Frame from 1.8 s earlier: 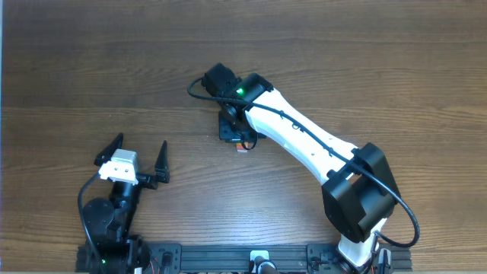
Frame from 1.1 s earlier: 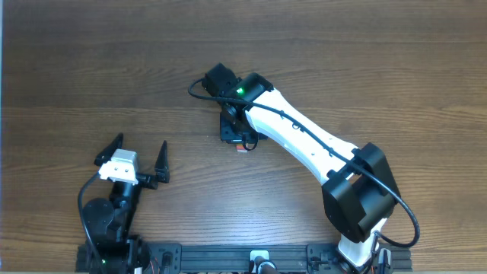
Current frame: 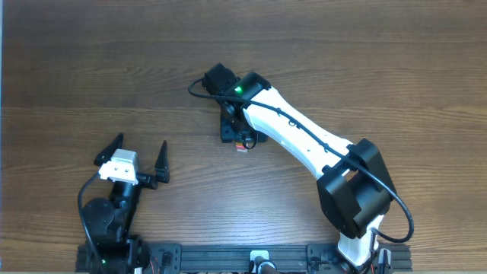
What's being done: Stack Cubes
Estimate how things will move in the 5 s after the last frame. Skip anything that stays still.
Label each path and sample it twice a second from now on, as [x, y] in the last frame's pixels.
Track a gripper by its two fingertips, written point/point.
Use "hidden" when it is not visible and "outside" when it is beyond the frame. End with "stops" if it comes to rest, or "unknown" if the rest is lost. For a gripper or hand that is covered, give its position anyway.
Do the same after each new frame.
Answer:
right gripper: [234, 138]/[252, 138] [219, 131]/[266, 130] [222, 102]/[265, 99] [226, 106]/[261, 104] [228, 105]/[258, 104] [231, 104]/[255, 103] [235, 102]/[251, 101] [237, 98]/[248, 98] [237, 107]/[249, 107] [237, 128]/[249, 128] [236, 133]/[249, 133]

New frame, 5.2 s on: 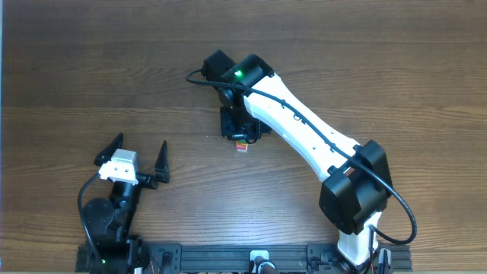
right gripper: [236, 133]/[248, 133] [236, 133]/[248, 133] [236, 133]/[248, 133] [236, 133]/[248, 133] [236, 133]/[248, 133] [233, 134]/[252, 134] [222, 124]/[265, 122] [280, 69]/[326, 66] [321, 48]/[369, 47] [336, 54]/[384, 54] [353, 88]/[403, 87]

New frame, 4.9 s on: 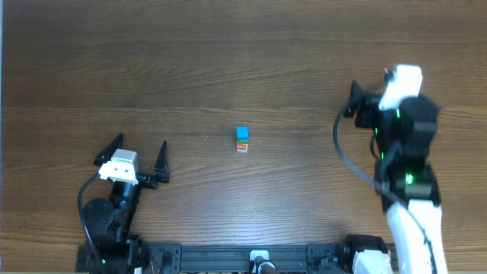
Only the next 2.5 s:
right gripper: [354, 81]/[403, 79] [352, 117]/[401, 118] [343, 129]/[391, 128] [334, 135]/[380, 133] [327, 139]/[372, 135] [327, 139]/[372, 135]

